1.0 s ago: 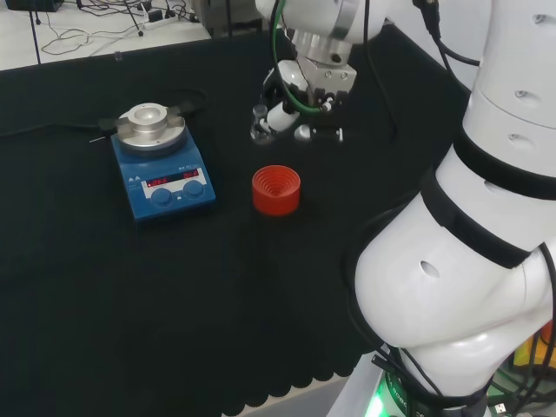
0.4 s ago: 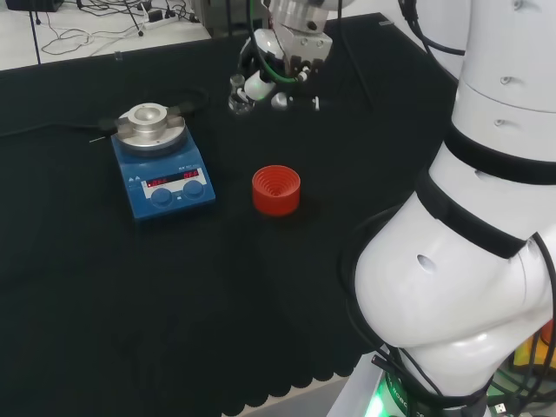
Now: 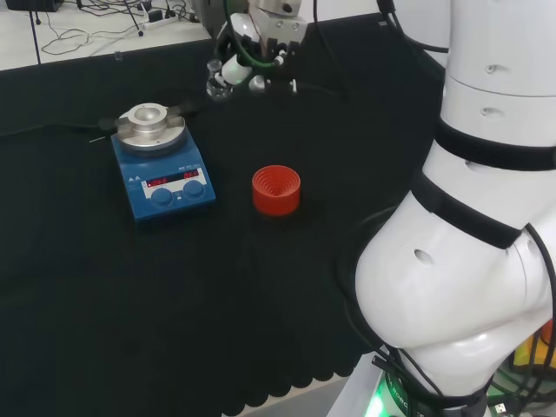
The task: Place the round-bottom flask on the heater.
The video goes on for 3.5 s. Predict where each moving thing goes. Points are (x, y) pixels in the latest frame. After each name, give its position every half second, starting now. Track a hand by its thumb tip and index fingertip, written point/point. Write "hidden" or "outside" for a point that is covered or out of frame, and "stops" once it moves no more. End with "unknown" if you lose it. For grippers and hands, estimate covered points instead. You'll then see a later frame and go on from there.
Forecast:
clear round-bottom flask: (218, 82) (188, 82) (165, 87) (145, 93) (143, 99) (146, 105) stops
robot hand: (218, 79)/(218, 66) (188, 78)/(188, 65) (165, 83)/(165, 71) (144, 89)/(144, 77) (142, 94)/(142, 83) (145, 101)/(144, 89) (144, 100)/(142, 85) (142, 98)/(136, 76)

